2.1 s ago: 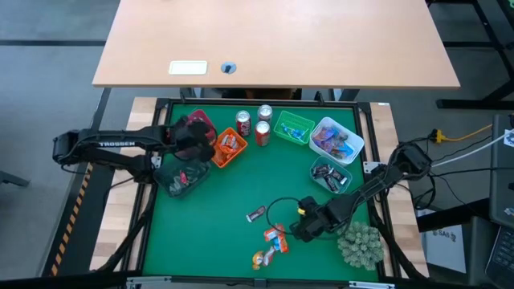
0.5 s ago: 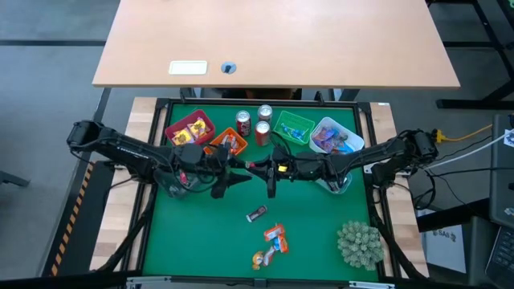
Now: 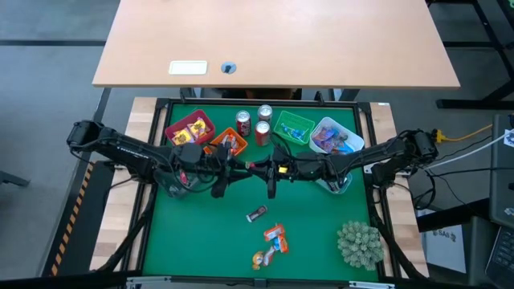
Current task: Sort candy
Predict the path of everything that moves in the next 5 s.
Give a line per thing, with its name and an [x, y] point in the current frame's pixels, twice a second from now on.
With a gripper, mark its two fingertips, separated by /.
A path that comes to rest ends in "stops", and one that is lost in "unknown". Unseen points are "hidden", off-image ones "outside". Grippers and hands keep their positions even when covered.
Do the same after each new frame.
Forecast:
pink wrapped candy: [250, 165] [250, 166] [245, 167] [231, 169] [213, 173] [195, 177] stops
robot's left gripper: [252, 169]/[251, 176] [252, 171]/[252, 173] [251, 171]/[250, 173] [225, 169]/[225, 171] [184, 171]/[185, 172] [184, 164]/[188, 169] [189, 164]/[193, 170] stops
robot's right gripper: [246, 167]/[247, 164] [246, 167]/[247, 164] [247, 171]/[249, 162] [263, 172]/[265, 161] [262, 187]/[263, 177] [256, 200]/[256, 191] [256, 218]/[252, 208] [258, 217]/[255, 208] stops

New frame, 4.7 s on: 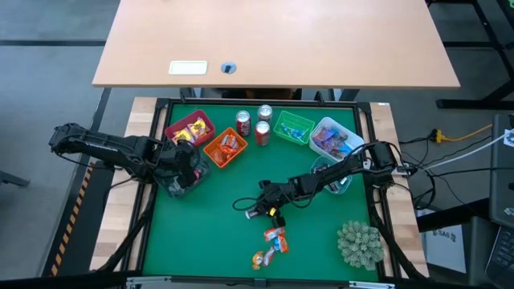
dark brown mini chocolate bar: [255, 212] [254, 214] [261, 211] [285, 202] [304, 193] hidden hidden hidden hidden hidden hidden
robot's left gripper: [190, 164]/[194, 170] [191, 164]/[195, 170] [191, 164]/[195, 170] [199, 164]/[203, 170] [216, 167]/[219, 172] [242, 187]/[241, 195] [250, 223]/[248, 232] [264, 256]/[260, 265] [263, 259]/[260, 268] [260, 255]/[257, 263] [259, 254]/[256, 262]
robot's right gripper: [259, 215]/[257, 210] [257, 216]/[255, 211] [265, 212]/[263, 207] [287, 203]/[284, 198] [316, 183]/[316, 177] [334, 178]/[335, 173] [336, 178]/[337, 173] [336, 182]/[337, 170] [332, 183]/[333, 170] stops

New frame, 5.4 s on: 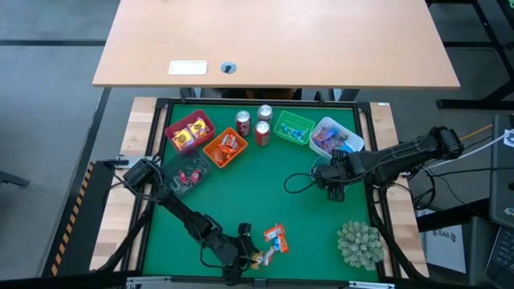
gold wrapped candy: [258, 259] [259, 259] [259, 259] [254, 241] [249, 223] [244, 206] hidden hidden hidden hidden [190, 161]
robot's left gripper: [259, 254]/[257, 262] [258, 253]/[256, 261] [257, 255]/[257, 258] [258, 256]/[258, 256] [259, 243]/[259, 243] [245, 205]/[245, 205] [205, 178]/[205, 178] [191, 172]/[191, 172] [186, 169]/[187, 171] [198, 171]/[201, 177] [211, 176]/[214, 181]
robot's right gripper: [329, 184]/[331, 171] [328, 184]/[330, 171] [328, 184]/[330, 171] [326, 184]/[329, 171] [319, 183]/[321, 170] [304, 188]/[306, 175] [299, 189]/[300, 176] [288, 197]/[289, 183] [283, 220]/[281, 206] [283, 227]/[281, 213] [281, 232]/[277, 219]

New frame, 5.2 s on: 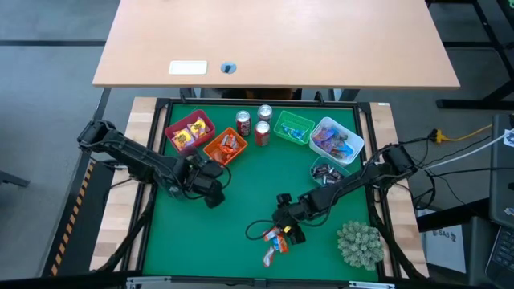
orange and white candy bar: [273, 232] [272, 231] [272, 232] [272, 233] [272, 234] [272, 233] [270, 232] [266, 226] [256, 212] [247, 197] [244, 197]
robot's left gripper: [215, 178]/[218, 183] [232, 183]/[234, 189] [233, 185]/[235, 191] [233, 185]/[235, 191] [233, 185]/[235, 191] [233, 185]/[235, 191] [233, 185]/[235, 191] [234, 186]/[236, 191] [240, 189]/[242, 195] [241, 193]/[242, 199] [237, 194]/[238, 199]
robot's right gripper: [281, 232]/[277, 219] [280, 227]/[278, 222] [280, 227]/[279, 224] [281, 231]/[278, 221] [279, 230]/[274, 217] [279, 232]/[273, 220] [277, 230]/[274, 224] [276, 225]/[275, 224] [265, 206]/[265, 205] [249, 199]/[249, 197] [245, 198]/[245, 196]

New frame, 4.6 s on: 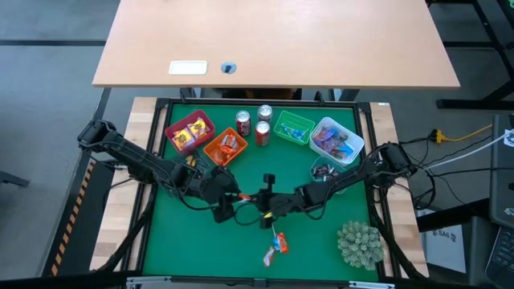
orange and white candy bar: [246, 197] [243, 197] [242, 196] [237, 179] [230, 151] [227, 146] stops
orange wrapped candy bar: [282, 243] [282, 243] [282, 243] [282, 243] [282, 243] [282, 243] [282, 242] [282, 241] [281, 240] [278, 233] [261, 203]
robot's left gripper: [241, 193]/[242, 199] [238, 194]/[239, 200] [238, 196]/[238, 197] [236, 190]/[236, 190] [224, 149]/[225, 150] [222, 139]/[223, 143] [222, 139]/[224, 144] [222, 139]/[224, 144] [222, 139]/[224, 144] [225, 144]/[227, 149] [227, 177]/[228, 183]
robot's right gripper: [247, 199]/[247, 197] [244, 197]/[245, 196] [243, 196]/[244, 194] [245, 203]/[246, 194] [263, 232]/[263, 223] [276, 240]/[279, 232] [282, 243]/[286, 236] [280, 244]/[285, 236] [282, 241]/[283, 239] [282, 239]/[283, 238] [262, 214]/[263, 213]

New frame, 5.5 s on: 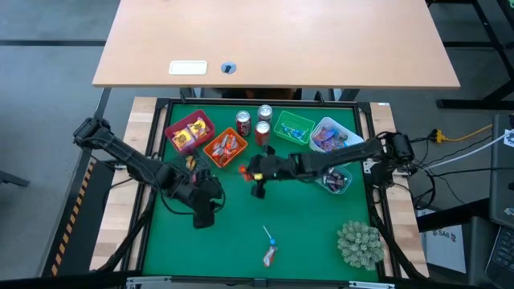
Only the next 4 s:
orange wrapped candy bar: [245, 173] [240, 159] [235, 146] [233, 143] stops
robot's left gripper: [222, 199]/[222, 205] [226, 204]/[226, 211] [226, 202]/[227, 208] [227, 199]/[228, 205] [228, 197]/[228, 203] stops
robot's right gripper: [245, 173]/[245, 172] [235, 138]/[236, 137] [234, 133]/[235, 132] [234, 136]/[237, 130] [253, 175]/[252, 168] [271, 229]/[265, 223] [277, 246]/[270, 243] [274, 239]/[267, 237] [274, 232]/[268, 229]

